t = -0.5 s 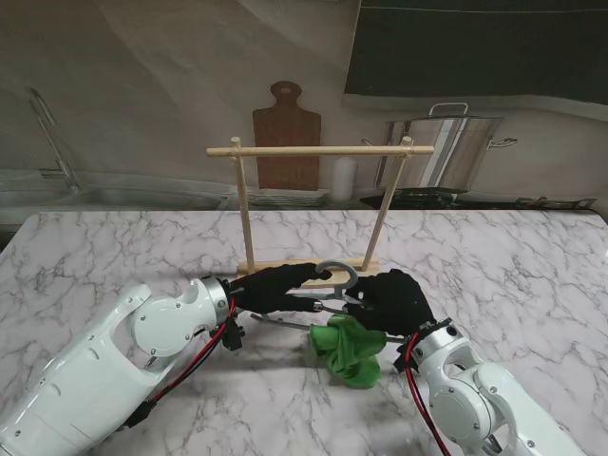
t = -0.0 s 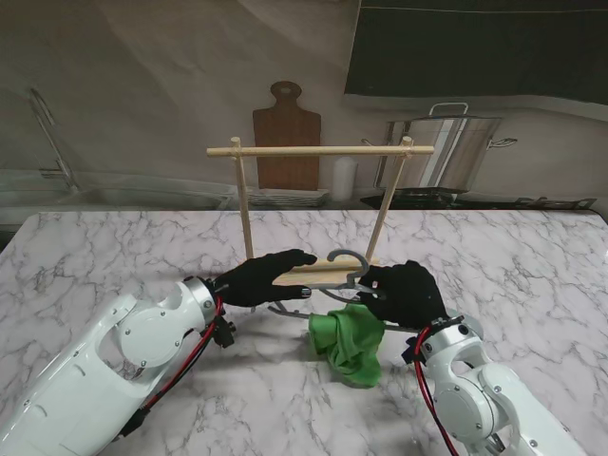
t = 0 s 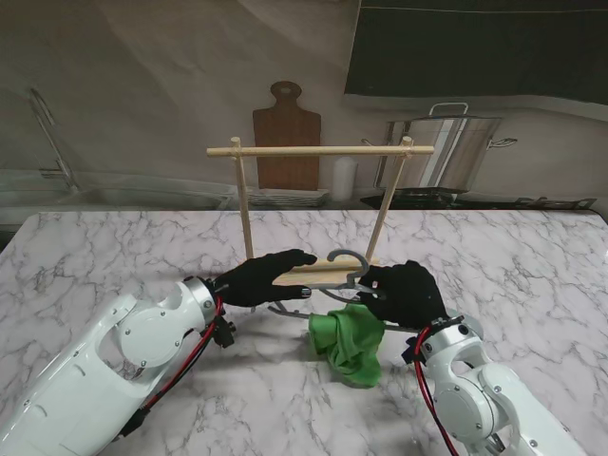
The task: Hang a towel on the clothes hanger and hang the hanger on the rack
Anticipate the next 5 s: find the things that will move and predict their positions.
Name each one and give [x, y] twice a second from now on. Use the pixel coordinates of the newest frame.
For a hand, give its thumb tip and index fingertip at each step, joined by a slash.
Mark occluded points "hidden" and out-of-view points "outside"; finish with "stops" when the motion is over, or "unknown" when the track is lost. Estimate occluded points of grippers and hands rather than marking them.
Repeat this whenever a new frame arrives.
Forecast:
gray plastic hanger: [361, 300] [374, 269] [385, 238] [378, 217] [362, 205] [347, 204] [338, 206] [336, 208] [340, 210] stops
green towel: [349, 344] [354, 316] [360, 289] [355, 266] [336, 259] [323, 259] [316, 260] [315, 254] [321, 254] stops
left hand: [310, 292]/[316, 258] [274, 284]/[276, 255] [239, 277]/[237, 251] [232, 278]/[230, 259] [229, 277]/[227, 260] [227, 277]/[225, 261] [227, 277]/[225, 262] [227, 278]/[226, 262] [229, 278]/[227, 263] [232, 274]/[229, 258] [235, 269]/[232, 253]
right hand: [359, 295]/[361, 279] [375, 265]/[379, 250] [389, 235]/[397, 220] [384, 214]/[391, 197] [360, 197]/[370, 185] [344, 196]/[353, 184] [334, 200]/[343, 188] [321, 205]/[338, 191] [326, 195]/[347, 180] [345, 207]/[363, 184] [365, 218]/[379, 187]

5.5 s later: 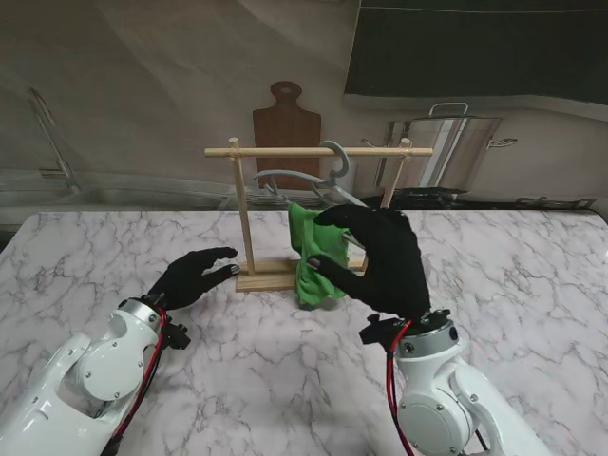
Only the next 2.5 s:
left hand: [238, 268]/[237, 253] [242, 270]/[244, 257] [247, 279]/[248, 266] [244, 279]/[245, 266] [243, 278]/[244, 265] [238, 274]/[239, 261]
right hand: [310, 261]/[315, 219] [288, 285]/[286, 259] [310, 303]/[311, 283] [337, 289]/[335, 270] [351, 281]/[349, 262] [347, 276]/[344, 259]

